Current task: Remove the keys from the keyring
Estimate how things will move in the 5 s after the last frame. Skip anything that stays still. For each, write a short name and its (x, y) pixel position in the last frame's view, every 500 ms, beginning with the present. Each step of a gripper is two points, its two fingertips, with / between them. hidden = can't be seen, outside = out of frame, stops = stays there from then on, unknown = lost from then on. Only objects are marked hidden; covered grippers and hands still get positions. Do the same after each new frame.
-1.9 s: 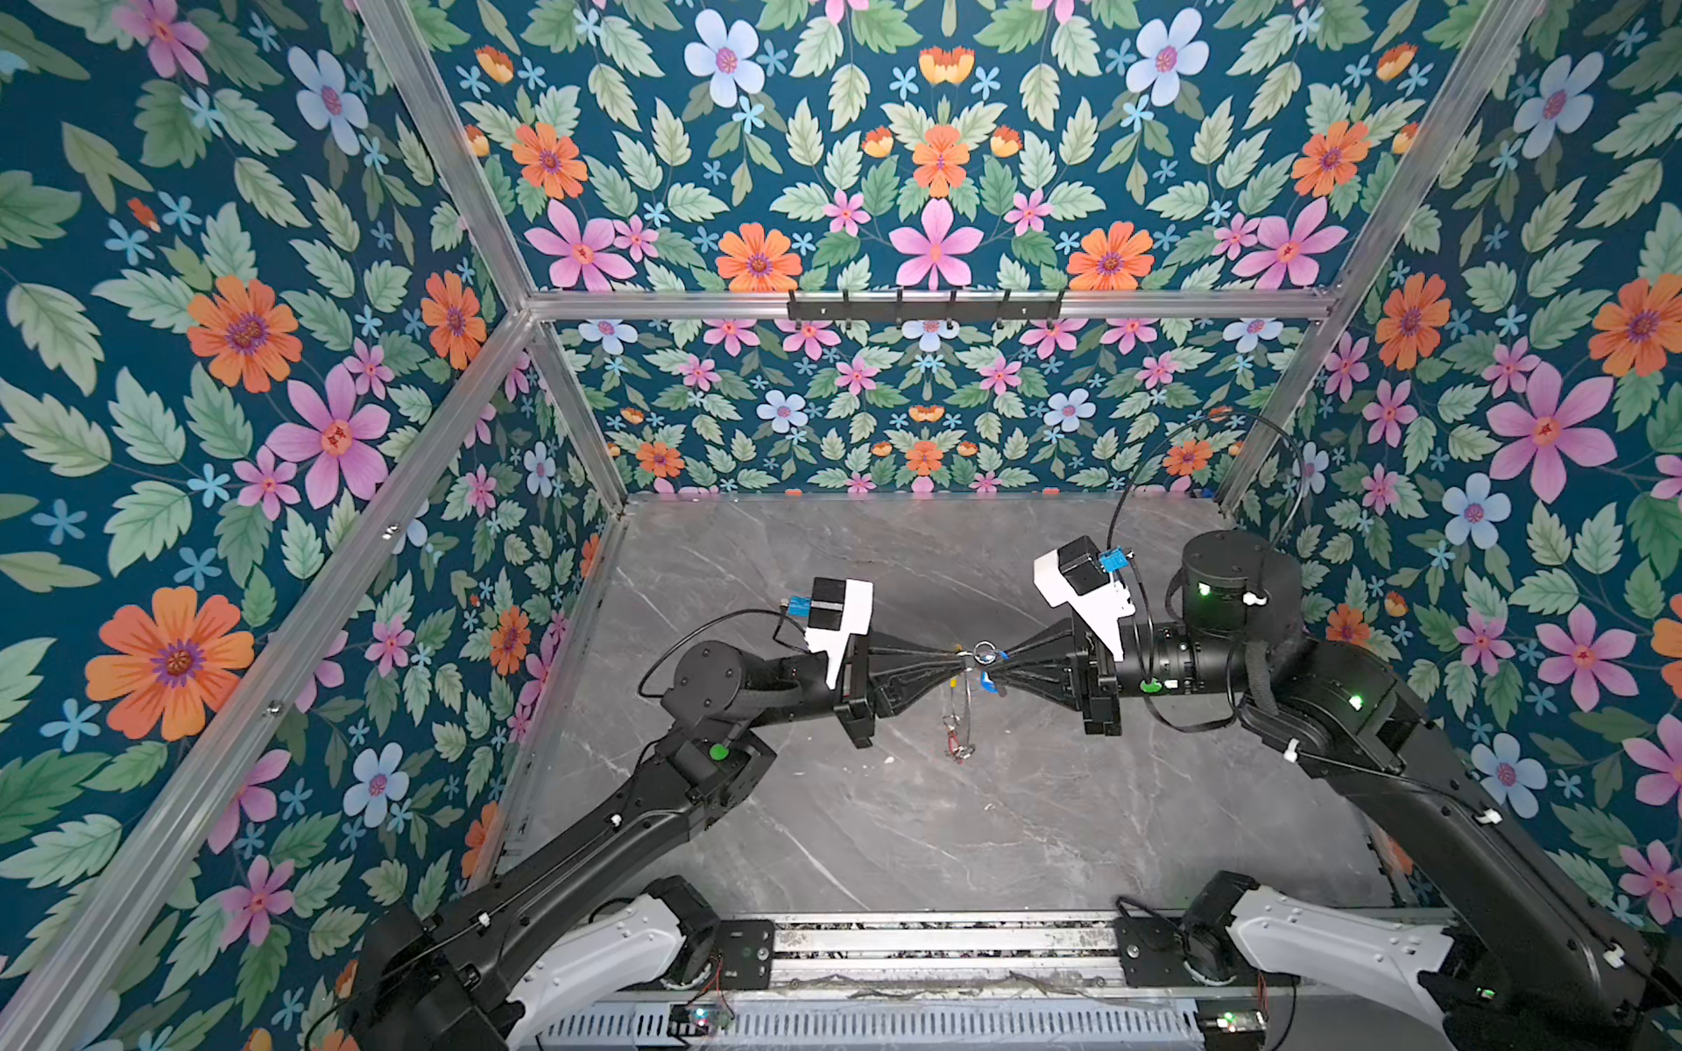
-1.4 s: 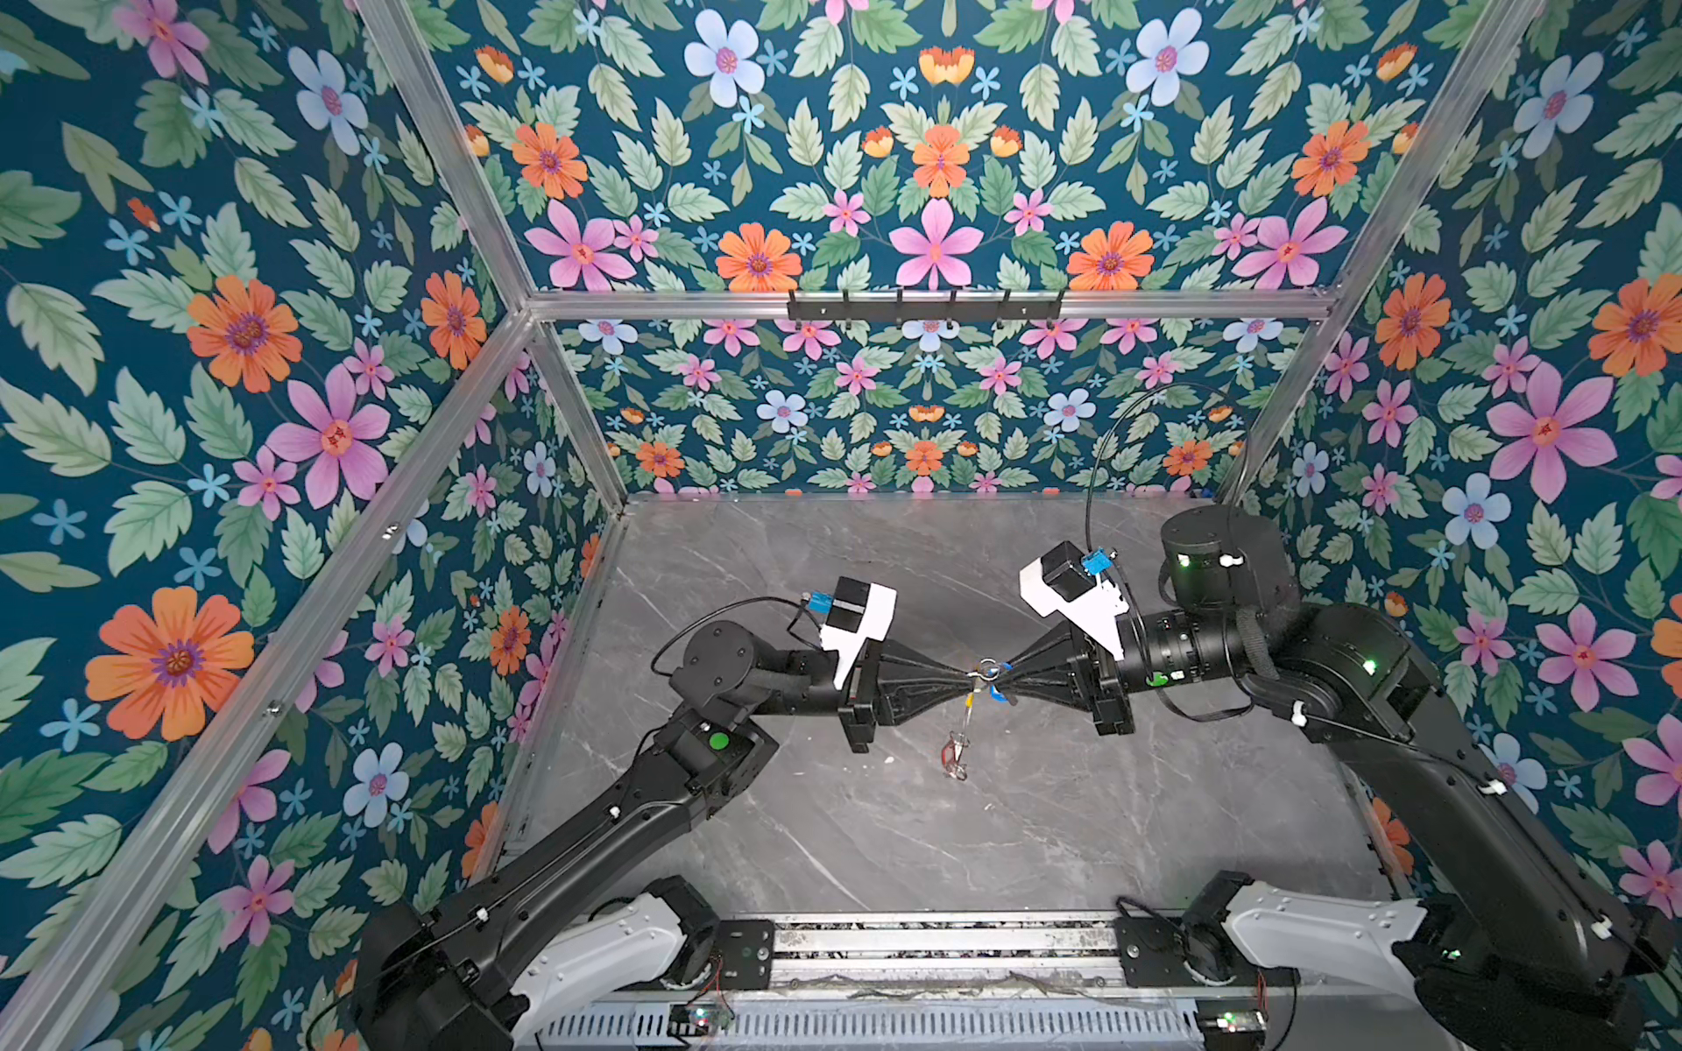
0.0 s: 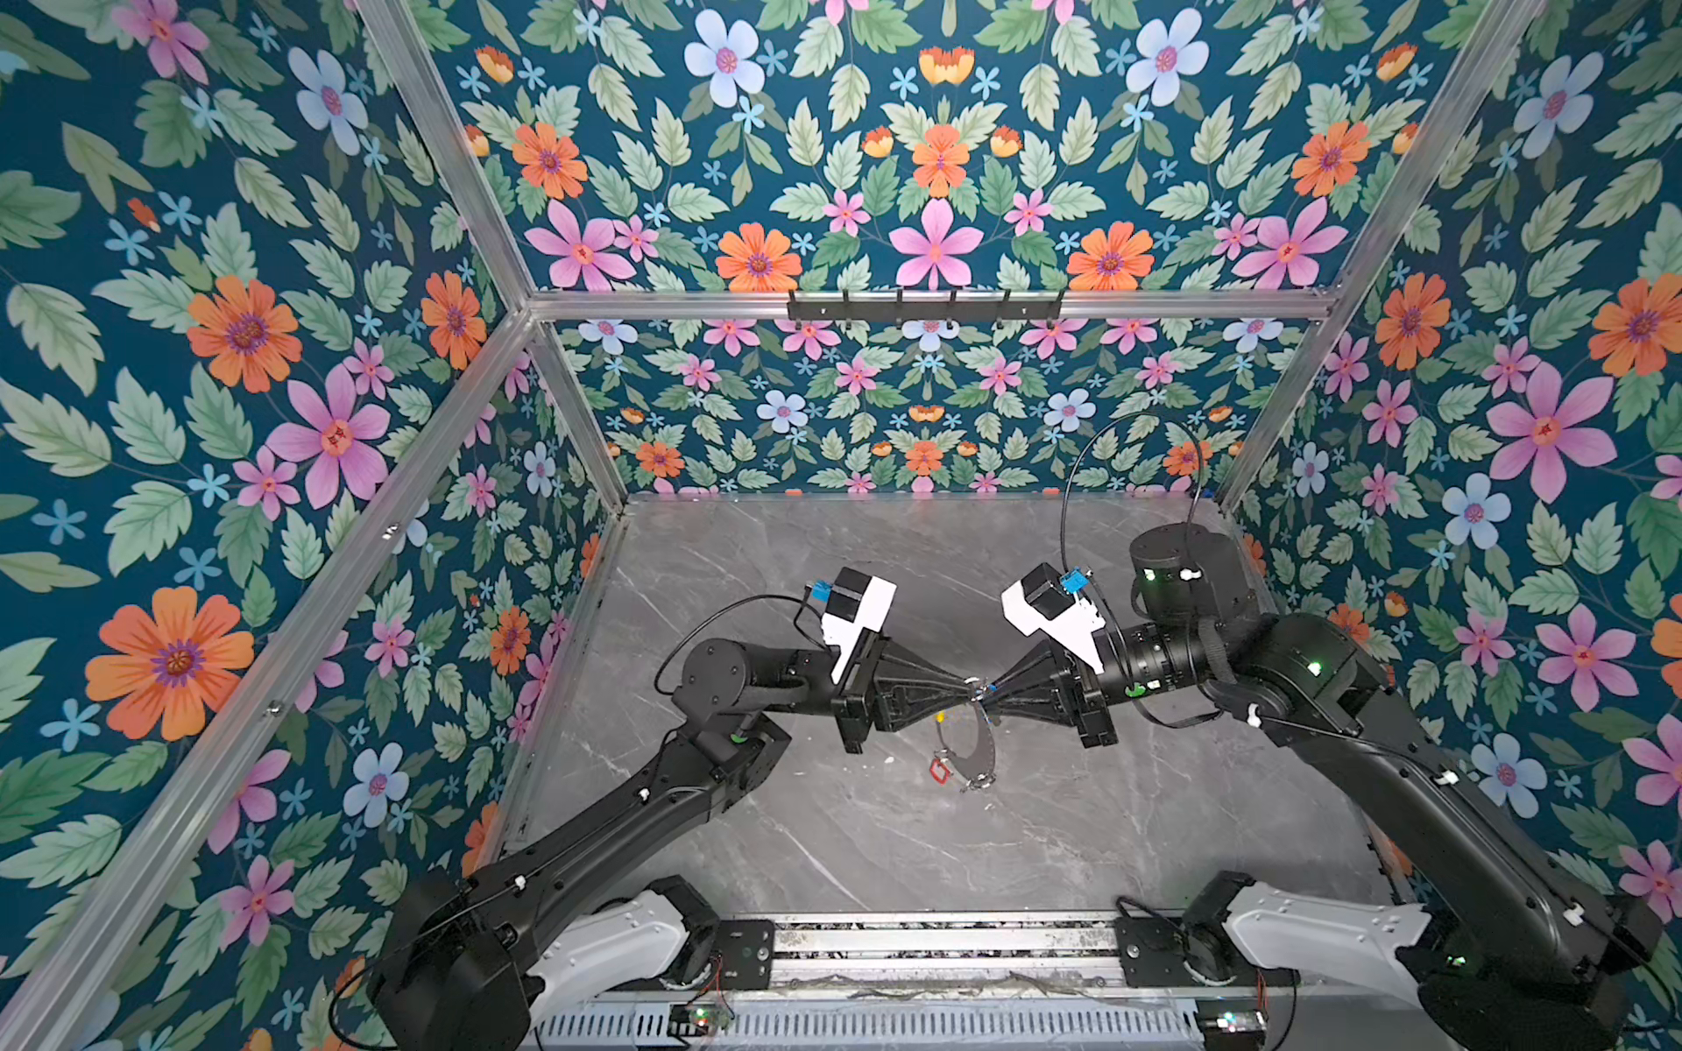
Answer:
metal keyring with colored keys and tags: (967, 738) (966, 720) (965, 702) (966, 699) (966, 711) (976, 709) (991, 709) (985, 709) (983, 709) (972, 705) (963, 703)
robot's left gripper: (971, 695)/(971, 695) (963, 662)/(963, 662) (966, 656)/(966, 657) (964, 657)/(964, 657) (961, 655)/(961, 655) (960, 632)/(962, 663) (985, 647)/(983, 664) (984, 652)/(984, 662) (987, 657)/(987, 657) (973, 656)/(973, 656) (965, 646)/(965, 646)
robot's right gripper: (983, 701)/(983, 699) (971, 681)/(971, 673) (1009, 651)/(1016, 611) (976, 662)/(975, 636) (969, 657)/(969, 655) (989, 660)/(989, 659) (999, 669)/(999, 668) (995, 666)/(995, 665) (990, 660)/(990, 659) (998, 659)/(1007, 621) (982, 674)/(988, 637)

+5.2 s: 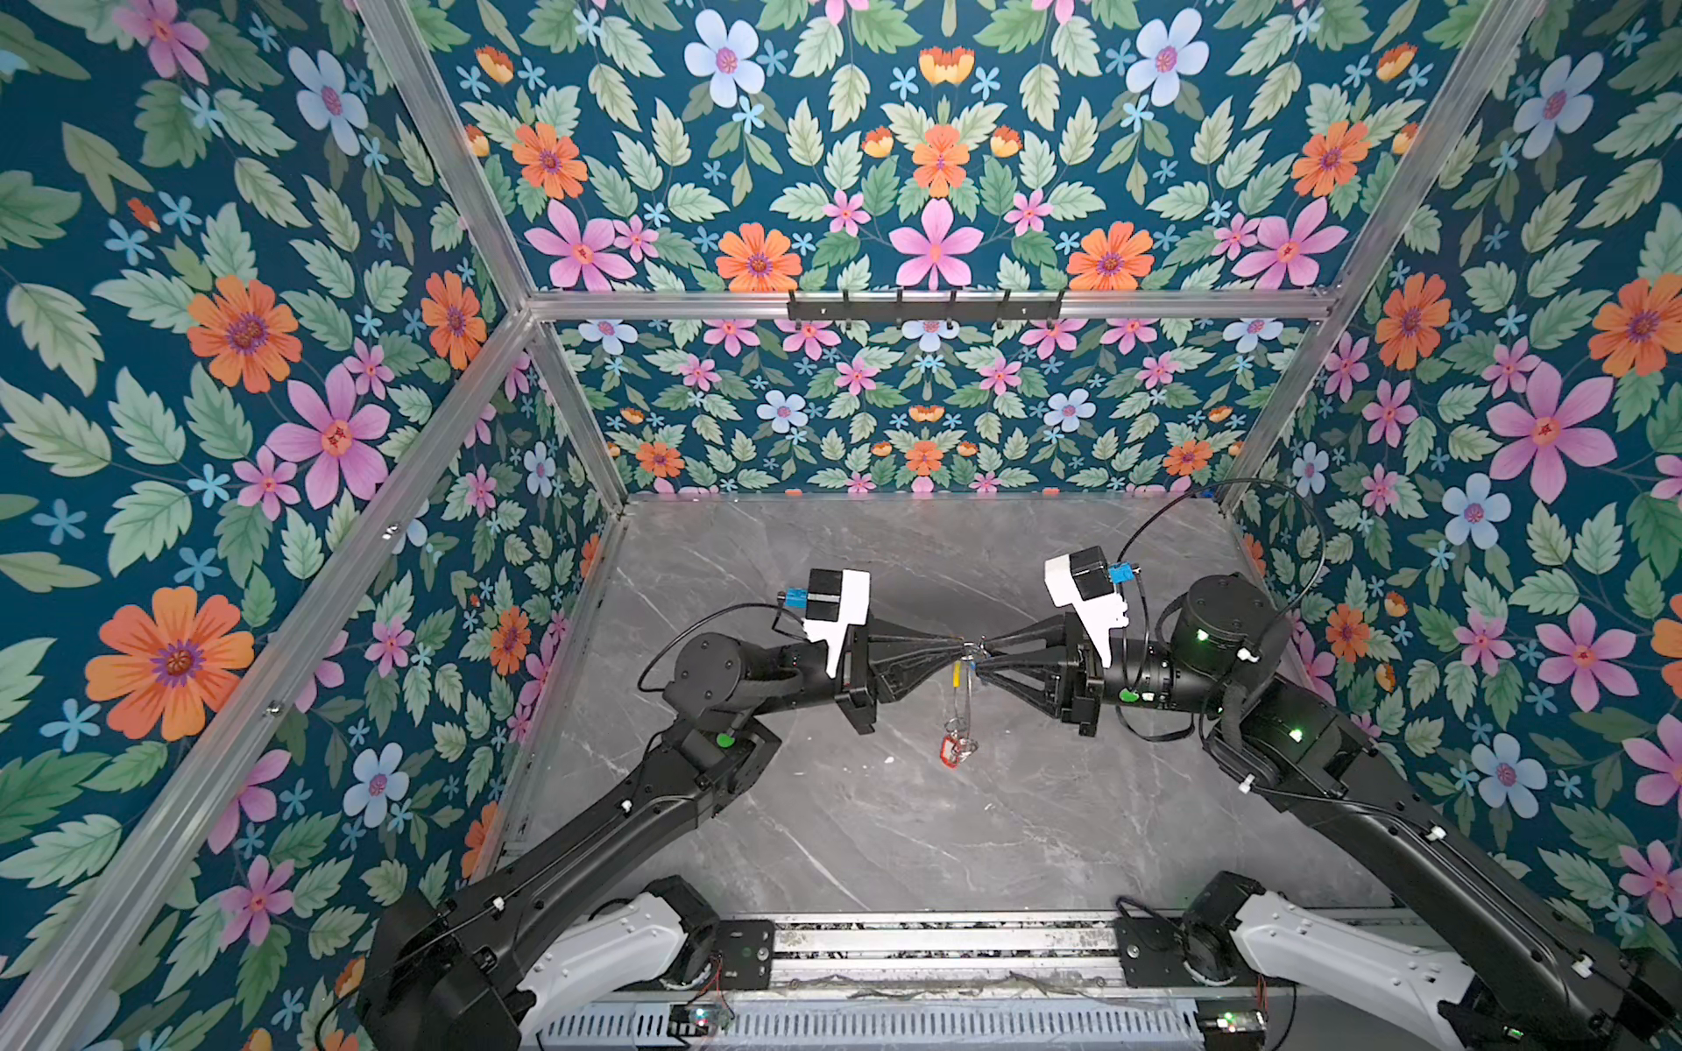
robot's left gripper: (963, 647)/(963, 647) (957, 643)/(957, 643) (956, 650)/(956, 650) (955, 649)/(955, 649) (952, 653)/(952, 653) (952, 651)/(952, 652) (959, 629)/(960, 664) (989, 650)/(989, 669) (991, 664)/(991, 666) (980, 668)/(980, 668) (969, 669)/(969, 669)
robot's right gripper: (978, 667)/(980, 649) (973, 668)/(973, 667) (964, 684)/(964, 683) (999, 679)/(1003, 631) (973, 670)/(971, 650) (964, 657)/(964, 656) (987, 667)/(987, 666) (995, 670)/(996, 669) (994, 660)/(994, 658) (998, 671)/(1008, 632) (980, 706)/(982, 663)

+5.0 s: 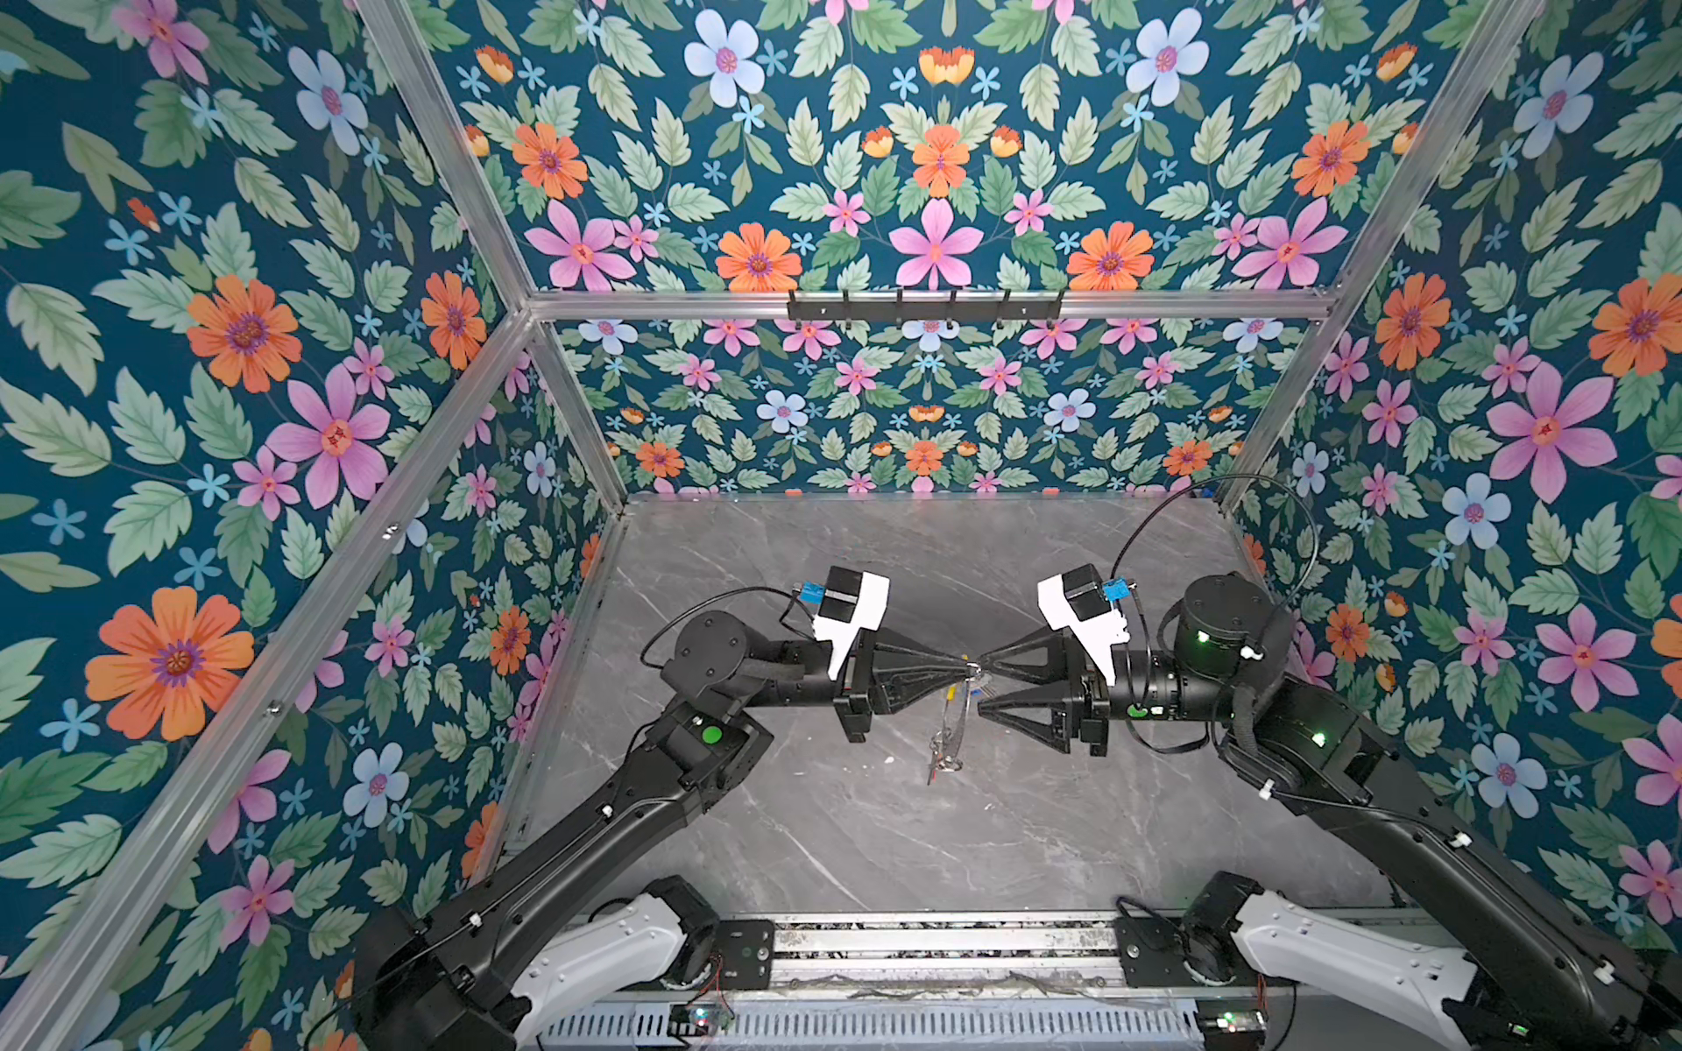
metal keyring with colored keys and tags: (954, 723) (963, 716) (950, 714) (955, 710) (957, 707) (949, 709) (951, 709) (948, 709) (954, 716) (980, 713) (987, 712)
robot's left gripper: (969, 669)/(969, 669) (964, 662)/(964, 662) (956, 657)/(956, 657) (956, 659)/(956, 659) (950, 659)/(950, 659) (946, 656)/(946, 656) (949, 655)/(949, 655) (949, 655)/(949, 655) (950, 640)/(950, 666) (981, 627)/(984, 651) (983, 658)/(984, 666)
robot's right gripper: (980, 706)/(982, 663) (970, 686)/(970, 683) (961, 691)/(961, 689) (952, 691)/(952, 689) (993, 671)/(996, 633) (960, 669)/(960, 653) (957, 665)/(957, 660) (962, 663)/(962, 654) (968, 664)/(969, 662) (990, 672)/(990, 671) (991, 662)/(992, 661)

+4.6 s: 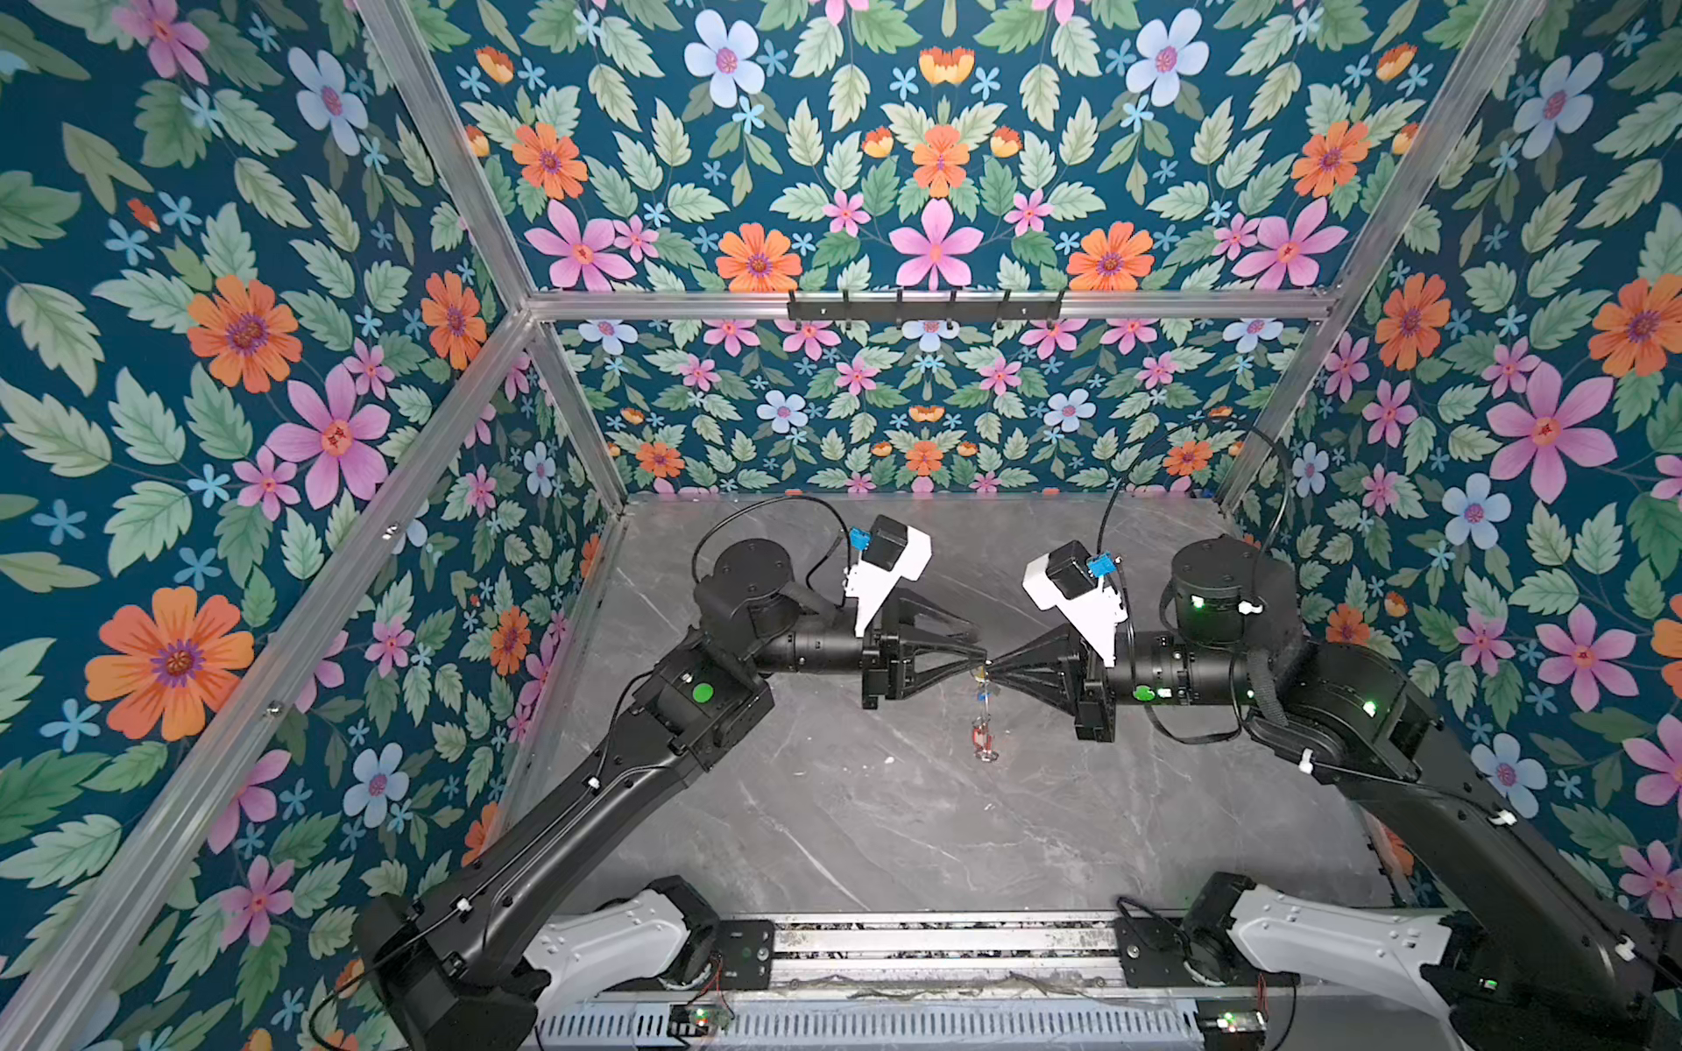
metal keyring with colored keys and tags: (985, 712) (988, 712) (979, 721) (953, 732) (948, 736) (950, 730) (958, 717) stops
robot's left gripper: (983, 634)/(985, 656) (983, 659)/(984, 665) (978, 666)/(978, 667) (958, 683)/(958, 683) (957, 689)/(957, 689) (957, 684)/(957, 684) (954, 672)/(954, 672) stops
robot's right gripper: (990, 672)/(990, 671) (991, 660)/(992, 659) (987, 660)/(989, 655) (988, 693)/(998, 649) (967, 716)/(968, 674) (962, 705)/(962, 691) (959, 696)/(959, 694) (948, 697)/(948, 695) (982, 707)/(986, 671) (977, 678)/(979, 647) (968, 675)/(967, 668)

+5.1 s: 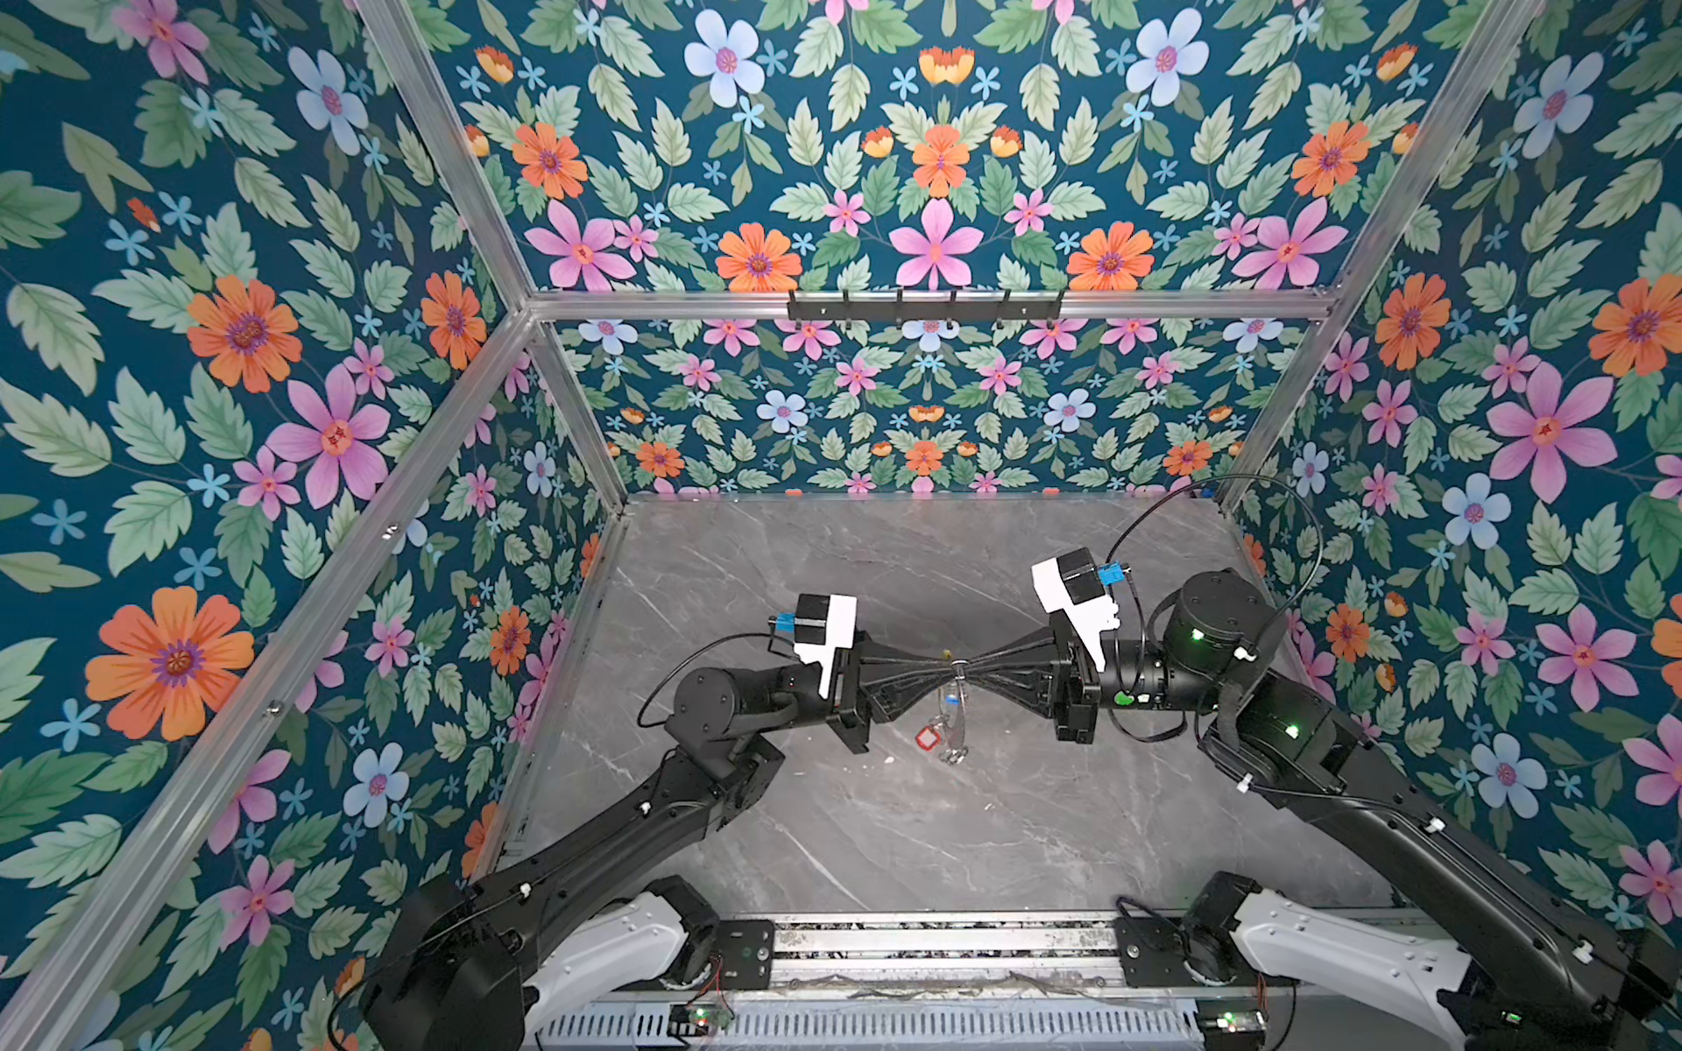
robot's left gripper: (952, 668)/(952, 668) (953, 649)/(954, 674) (969, 630)/(969, 653) (978, 650)/(978, 664) (980, 660)/(980, 667) (981, 666)/(981, 666) (965, 673)/(965, 674) (960, 671)/(960, 671) (957, 666)/(957, 666) stops
robot's right gripper: (966, 672)/(966, 669) (976, 669)/(976, 668) (993, 671)/(993, 670) (991, 665)/(992, 664) (989, 661)/(990, 660) (987, 666)/(990, 659) (996, 690)/(1002, 652) (975, 703)/(974, 670) (961, 702)/(959, 692) (955, 701)/(954, 699) (939, 696)/(939, 695)

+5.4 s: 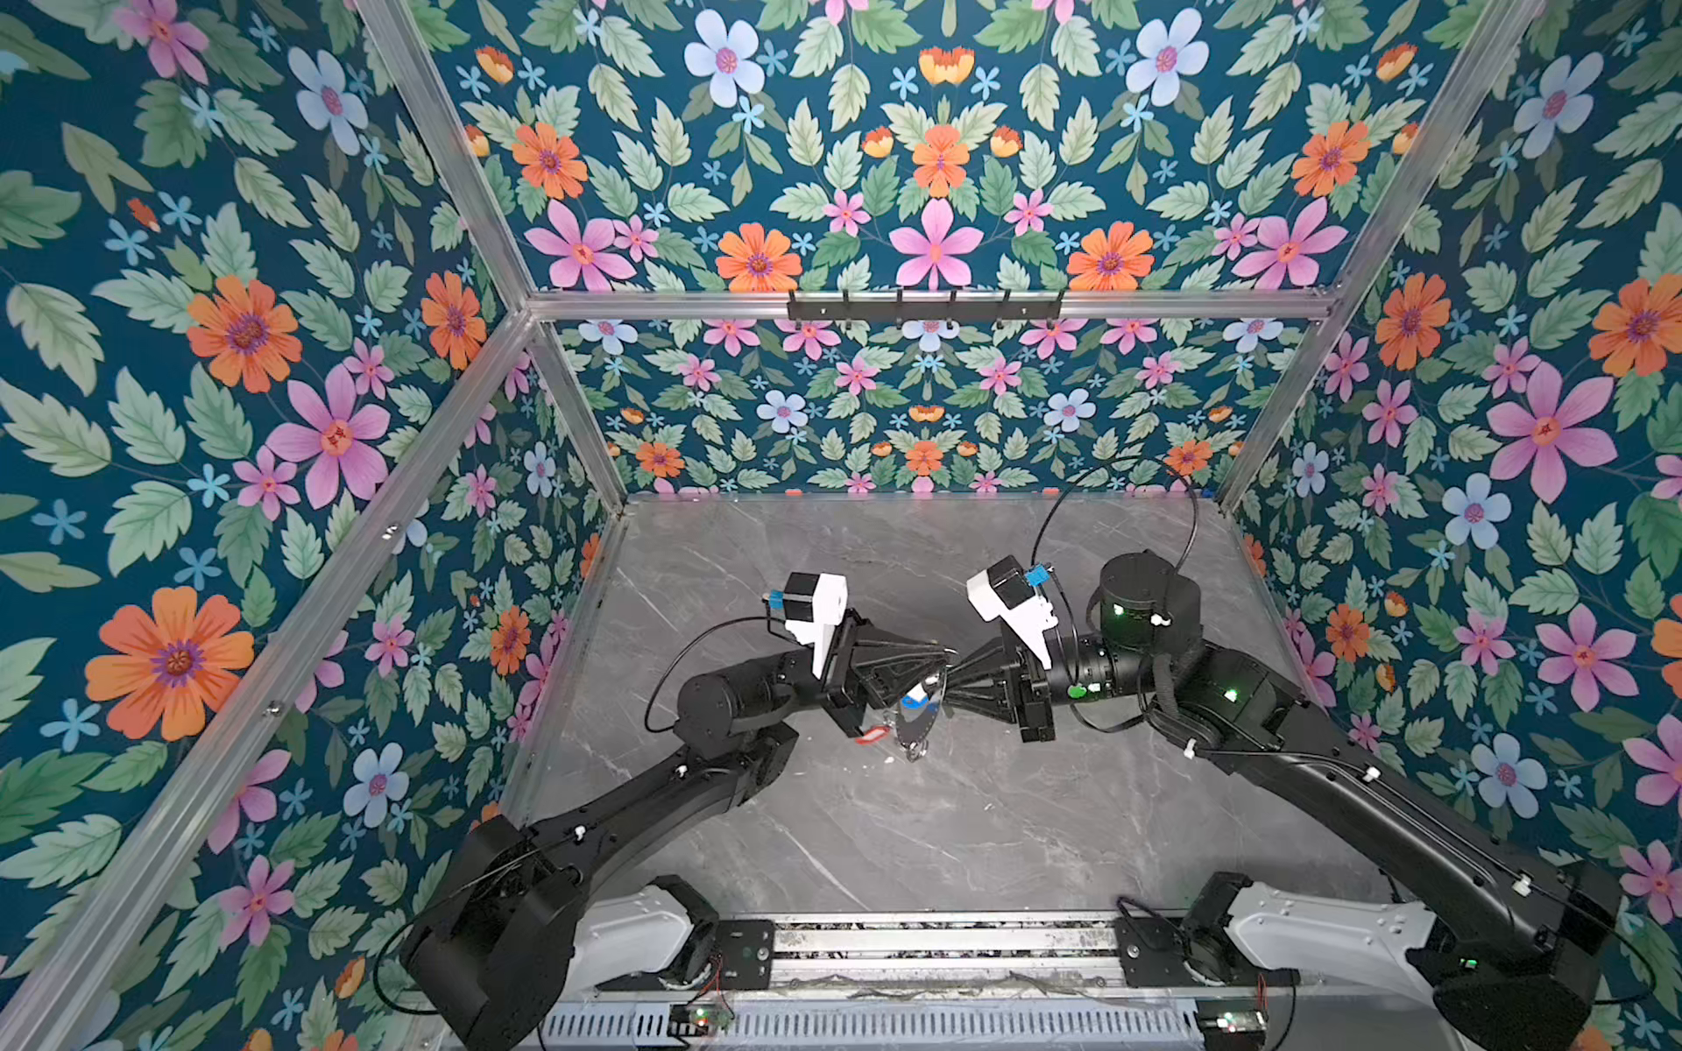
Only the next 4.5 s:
metal keyring with colored keys and tags: (915, 709) (905, 697) (908, 707) (920, 710) (948, 709) (945, 711) (930, 712) (945, 707) (961, 710) (957, 719)
robot's right gripper: (928, 692)/(928, 691) (906, 681)/(906, 680) (909, 685)/(909, 683) (943, 686)/(943, 684) (958, 686)/(959, 684) (981, 686)/(988, 647) (960, 665)/(957, 634) (948, 657)/(948, 656) (962, 662)/(962, 661) (980, 676)/(980, 675)

